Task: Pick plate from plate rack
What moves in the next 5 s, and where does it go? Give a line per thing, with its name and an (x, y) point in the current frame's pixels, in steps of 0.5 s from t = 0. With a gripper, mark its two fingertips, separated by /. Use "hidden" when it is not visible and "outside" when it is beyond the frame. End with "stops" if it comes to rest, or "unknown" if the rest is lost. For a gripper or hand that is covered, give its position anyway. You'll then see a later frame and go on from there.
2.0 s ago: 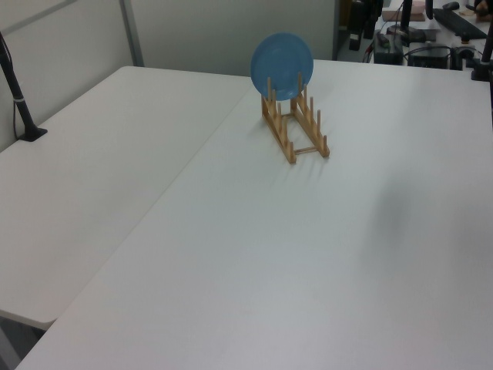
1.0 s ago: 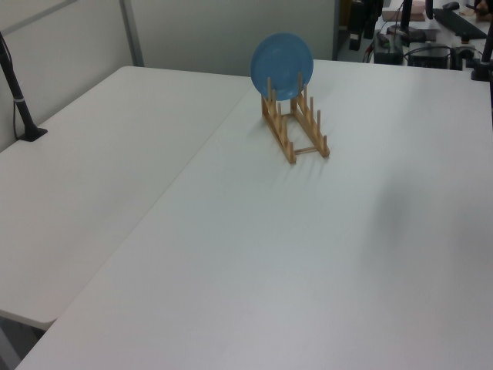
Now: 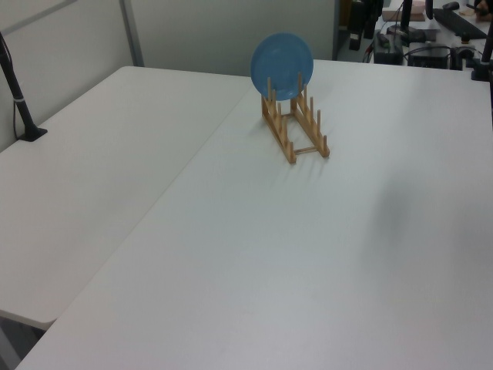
gripper: (367, 38)/(354, 49) (367, 38)/(354, 48) (367, 38)/(354, 48) (367, 38)/(354, 49) (365, 37)/(357, 49) (361, 28)/(356, 41) (324, 33)/(313, 47) (310, 47)/(293, 57) (311, 47)/(293, 56) (313, 46)/(296, 54) (300, 51)/(297, 53)

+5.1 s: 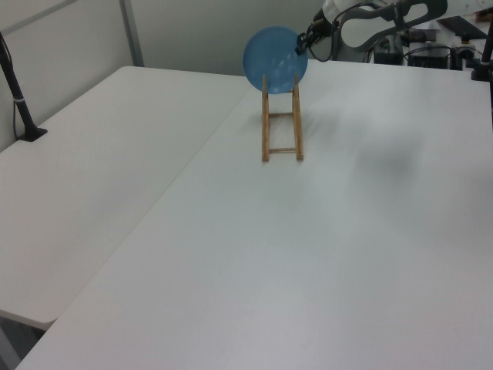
blue plate: (275, 60) (274, 50) (281, 38) (309, 70) (341, 119) (355, 157) (359, 182) (362, 194) stops
gripper: (300, 51)/(297, 53) (300, 43)/(298, 44) (307, 26)/(305, 26) (331, 52)/(330, 53) (360, 96)/(359, 97) (364, 138)/(364, 139) (369, 158)/(368, 159) (372, 163)/(371, 168) (361, 124)/(354, 132) (367, 73)/(350, 78) (378, 39)/(361, 49)

